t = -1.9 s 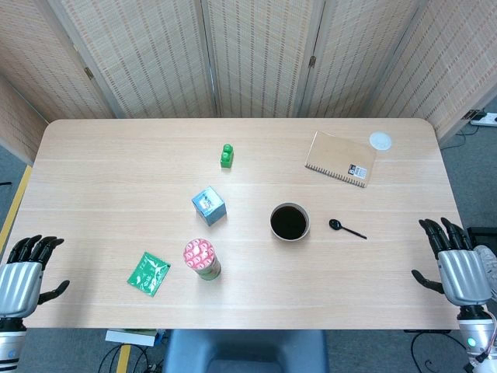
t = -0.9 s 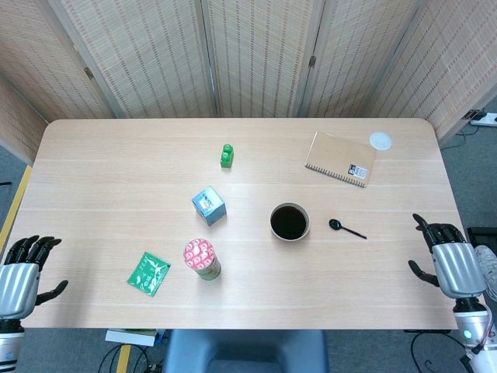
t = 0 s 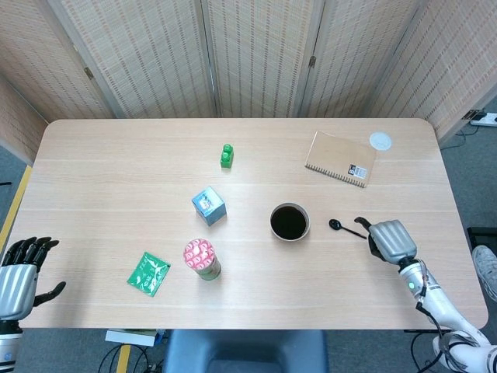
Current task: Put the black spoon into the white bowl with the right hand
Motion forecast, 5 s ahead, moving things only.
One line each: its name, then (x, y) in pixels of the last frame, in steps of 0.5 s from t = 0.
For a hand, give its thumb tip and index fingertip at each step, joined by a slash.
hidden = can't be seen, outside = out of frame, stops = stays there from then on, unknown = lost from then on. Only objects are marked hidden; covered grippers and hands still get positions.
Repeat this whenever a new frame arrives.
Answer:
black spoon: (345, 228) (345, 228) (344, 227) (334, 220) (338, 228) (339, 230) (335, 235) (342, 249) stops
right robot hand: (370, 237)/(356, 220) (356, 234)/(342, 221) (347, 234)/(333, 223) (339, 240)/(324, 228) (354, 247)/(335, 237) (352, 252)/(337, 240) (358, 253)/(342, 242) (364, 247)/(350, 238) (372, 239)/(357, 225) (364, 252)/(358, 219) (354, 266)/(346, 222)

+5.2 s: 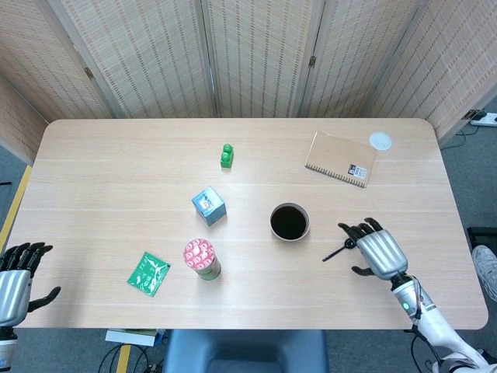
black spoon: (342, 249) (342, 249) (342, 249) (342, 249) (342, 249) (342, 249) (342, 249) (341, 249) (338, 244) (322, 235) (297, 225)
right robot hand: (353, 268)/(339, 225) (342, 266)/(327, 242) (336, 264)/(323, 243) (332, 262)/(320, 244) (333, 260)/(321, 244) (330, 257)/(321, 244) (327, 257)/(319, 246) (326, 256)/(319, 244) (325, 252)/(318, 239) (312, 241)/(307, 233) (287, 232)/(283, 225)

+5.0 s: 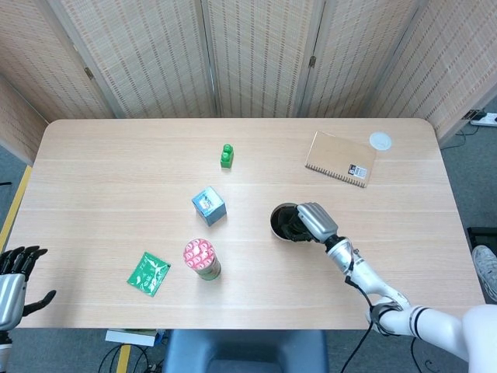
black spoon: (297, 225) (281, 219) (283, 225) (287, 219) (284, 224) (293, 221) (285, 222) (293, 225) (293, 218) (286, 224) (290, 226)
right robot hand: (287, 232)/(283, 225) (268, 220)/(264, 214) (272, 229)/(268, 224) (275, 219)/(272, 213) (272, 227)/(268, 222) (283, 223)/(280, 217) (273, 224)/(270, 218) (282, 229)/(279, 223) (281, 219)/(278, 213) (274, 229)/(271, 223) (288, 233)/(283, 214)

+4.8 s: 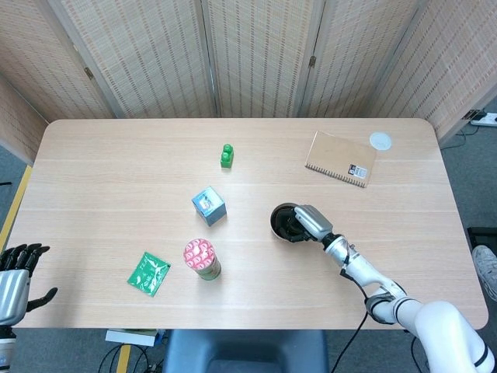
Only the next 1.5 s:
left robot hand: (57, 289)/(49, 248) (58, 286)/(51, 245) (68, 282)/(62, 240) (79, 281)/(73, 238)
right robot hand: (282, 231)/(279, 225) (297, 235)/(288, 198) (356, 241)/(350, 209) (396, 269)/(397, 222)

